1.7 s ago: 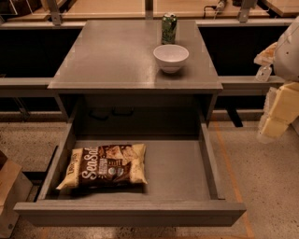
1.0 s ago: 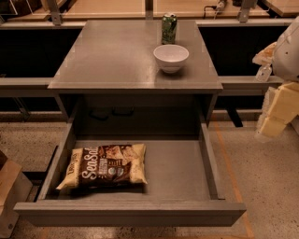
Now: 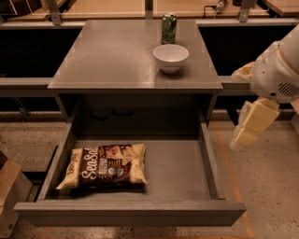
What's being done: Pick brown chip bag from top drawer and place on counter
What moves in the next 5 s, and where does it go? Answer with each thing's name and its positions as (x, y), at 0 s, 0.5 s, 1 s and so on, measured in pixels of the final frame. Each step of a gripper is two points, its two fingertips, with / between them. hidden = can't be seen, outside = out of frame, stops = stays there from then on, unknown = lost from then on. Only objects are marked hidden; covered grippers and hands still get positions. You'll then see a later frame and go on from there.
brown chip bag: (106, 166) (106, 166) (106, 166) (106, 166) (106, 166) (106, 166) (106, 166) (105, 167) (104, 169) (98, 174) (96, 177)
robot gripper: (235, 147)/(232, 76) (205, 153)/(207, 87) (176, 159)/(181, 97) (153, 164)/(161, 105) (129, 165)/(140, 111) (110, 172)/(124, 121) (95, 180)/(112, 132) (83, 187)/(102, 143) (76, 192)/(96, 152) (76, 187)/(89, 163) (76, 183)/(85, 168)

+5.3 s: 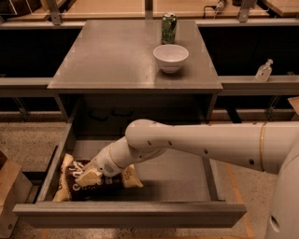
brown chip bag: (96, 178) (96, 178) (96, 178) (96, 178) (96, 178) (96, 178) (97, 178) (100, 175) (102, 172) (101, 176) (101, 175)
robot gripper: (77, 182)/(84, 169) (77, 181)/(84, 169) (77, 181)/(84, 169) (77, 181)/(84, 169) (77, 181)/(84, 169) (77, 181)/(84, 169) (77, 182)/(84, 169) (76, 188)/(90, 160) (78, 186)/(93, 157) (85, 175)/(89, 166) (87, 170)/(89, 165)

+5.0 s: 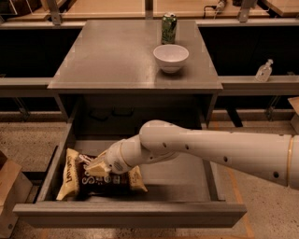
brown chip bag: (101, 175) (83, 168) (69, 152) (65, 133) (71, 111) (81, 88) (100, 63) (107, 44) (109, 44) (110, 51) (116, 57)
robot gripper: (87, 170)/(89, 165) (74, 159)/(77, 154) (59, 139)/(63, 134) (53, 118)/(57, 113) (58, 95)/(62, 90) (68, 72)/(72, 66) (88, 46)/(92, 39) (98, 28)/(102, 22) (101, 28)/(105, 22) (102, 37)/(105, 30) (104, 46)/(107, 41)

